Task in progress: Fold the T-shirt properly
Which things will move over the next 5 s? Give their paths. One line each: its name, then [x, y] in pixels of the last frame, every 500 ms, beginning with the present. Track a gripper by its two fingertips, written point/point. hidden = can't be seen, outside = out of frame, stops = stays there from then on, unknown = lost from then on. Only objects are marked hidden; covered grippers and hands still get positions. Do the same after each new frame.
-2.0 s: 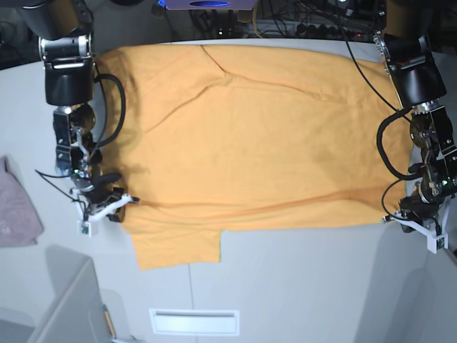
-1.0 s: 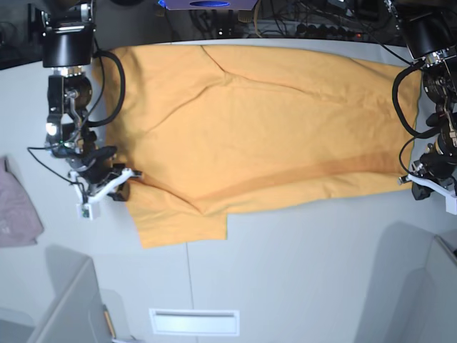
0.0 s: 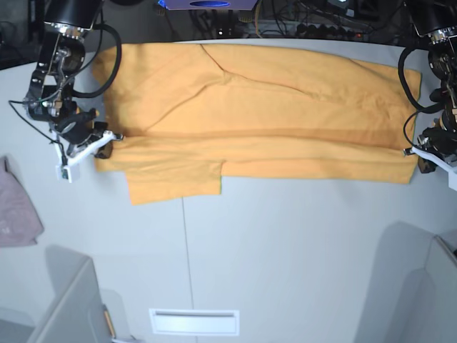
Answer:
orange T-shirt: [254, 116] [254, 113] [254, 109] [254, 108] stops
robot's left gripper: [421, 170]/[420, 170] [421, 162]/[419, 163] [418, 149]/[417, 149] [418, 136]/[417, 136] [418, 129]/[417, 129] stops
robot's right gripper: [105, 160]/[105, 159] [106, 137]/[105, 137] [107, 119]/[107, 119] [109, 111]/[103, 109] [123, 141]/[105, 136] [125, 136]/[110, 131] [120, 129]/[120, 129] [129, 140]/[107, 132] [126, 137]/[114, 133] [122, 129]/[121, 129] [124, 118]/[124, 118]

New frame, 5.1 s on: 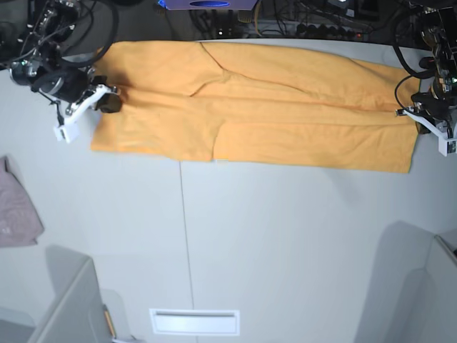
orange T-shirt: [255, 105] [255, 105] [254, 105] [254, 105] [260, 112] [259, 120] [258, 122] [258, 122] [258, 122] [261, 122] [273, 121]
robot's left gripper: [419, 129]/[418, 129] [418, 125]/[416, 125] [418, 121]/[415, 121] [413, 129]/[403, 131] [402, 109]/[401, 109] [409, 129]/[409, 129] [431, 129]/[431, 129] [440, 127]/[406, 131] [420, 126]/[389, 132] [406, 125]/[405, 126] [432, 136]/[430, 136]
robot's right gripper: [117, 114]/[116, 114] [114, 95]/[113, 95] [119, 97]/[106, 94] [142, 112]/[142, 112] [142, 104]/[141, 104] [131, 140]/[131, 140] [136, 138]/[136, 138] [137, 114]/[137, 114] [137, 115]/[137, 115] [137, 115]/[137, 115] [127, 117]/[127, 117]

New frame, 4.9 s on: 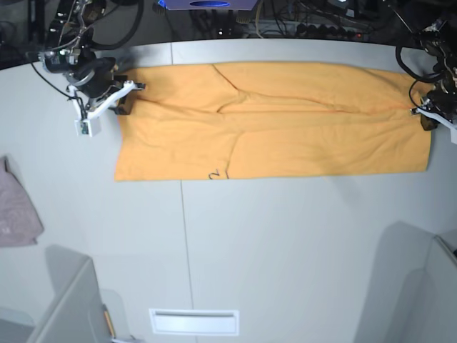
orange T-shirt: [272, 121] [275, 121] [260, 121] [246, 121] [242, 121] stops
robot's left gripper: [427, 129]/[425, 129] [416, 138]/[414, 138] [363, 132]/[361, 131] [310, 129]/[308, 129] [287, 129]/[285, 128] [281, 119]/[279, 119] [281, 121]/[279, 120] [250, 121]/[220, 105] [278, 139]/[278, 139] [342, 128]/[342, 128] [311, 131]/[311, 131]

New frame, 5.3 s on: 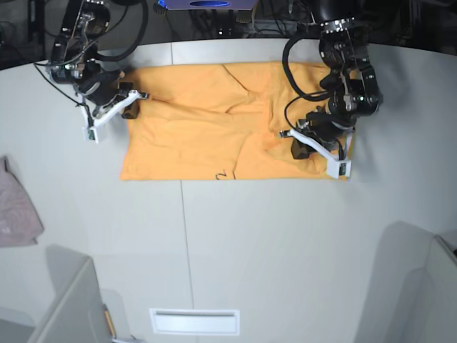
orange T-shirt: [241, 121] [241, 121] [241, 121] [241, 121] [241, 121] [238, 122] [237, 125] [239, 131] [241, 136] [247, 133] [250, 132]
robot's left gripper: [290, 158]/[290, 158] [279, 186]/[279, 186] [400, 132]/[400, 132] [399, 103]/[399, 103] [399, 114]/[399, 114] [369, 111]/[369, 111] [329, 117]/[329, 117] [304, 122]/[304, 122] [281, 119]/[281, 119] [283, 118]/[283, 118] [287, 113]/[286, 113]
robot's right gripper: [132, 120]/[132, 120] [131, 123]/[131, 123] [135, 156]/[110, 147] [141, 137]/[122, 127] [166, 133]/[146, 126] [156, 134]/[152, 132] [136, 145]/[135, 144] [149, 167]/[148, 167] [217, 164]/[215, 164] [258, 157]/[256, 158] [277, 148]/[275, 148]

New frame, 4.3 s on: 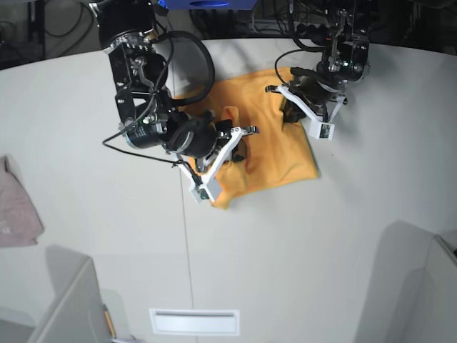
orange T-shirt: [246, 134] [249, 133] [251, 132] [252, 131] [252, 129] [252, 129] [252, 129] [252, 129] [252, 129] [254, 130] [258, 131]
robot's left gripper: [284, 118]/[283, 118] [284, 118]/[284, 118] [335, 109]/[335, 109] [393, 106]/[393, 106] [404, 106]/[404, 106] [404, 104]/[404, 105] [418, 101]/[418, 101] stops
robot's right gripper: [242, 159]/[240, 160] [270, 155]/[269, 156] [280, 142]/[277, 143] [315, 124]/[292, 135] [311, 152]/[291, 163] [252, 137]/[252, 137] [287, 148]/[287, 148] [317, 187]/[317, 187] [290, 152]/[290, 152] [293, 169]/[293, 169] [304, 182]/[304, 182]

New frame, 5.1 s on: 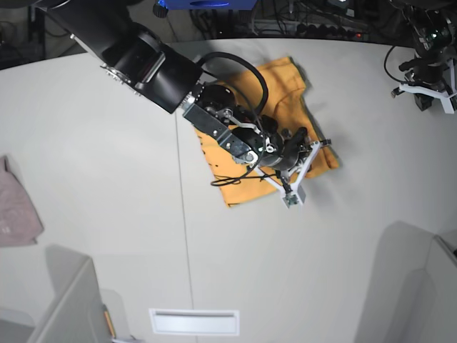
orange T-shirt: [258, 131] [260, 131] [261, 130] [262, 129] [264, 128] [266, 128] [270, 129] [266, 131] [256, 129] [244, 134] [231, 142]
robot's left gripper: [419, 107]/[419, 107] [420, 107]/[419, 107] [402, 110]/[402, 110] [366, 121]/[366, 121] [354, 121]/[326, 134] [320, 121]/[289, 130] [307, 124]/[303, 125] [299, 139]/[297, 138] [270, 146]/[269, 144] [255, 148]/[255, 145] [240, 171]/[240, 169]
robot's right gripper: [307, 174]/[307, 174] [267, 128]/[267, 128] [280, 101]/[280, 101] [263, 121]/[263, 121] [217, 121]/[217, 121] [218, 117]/[218, 117] [192, 130]/[192, 130] [115, 127]/[115, 127] [80, 103]/[80, 103] [91, 82]/[91, 82] [93, 80]/[93, 80]

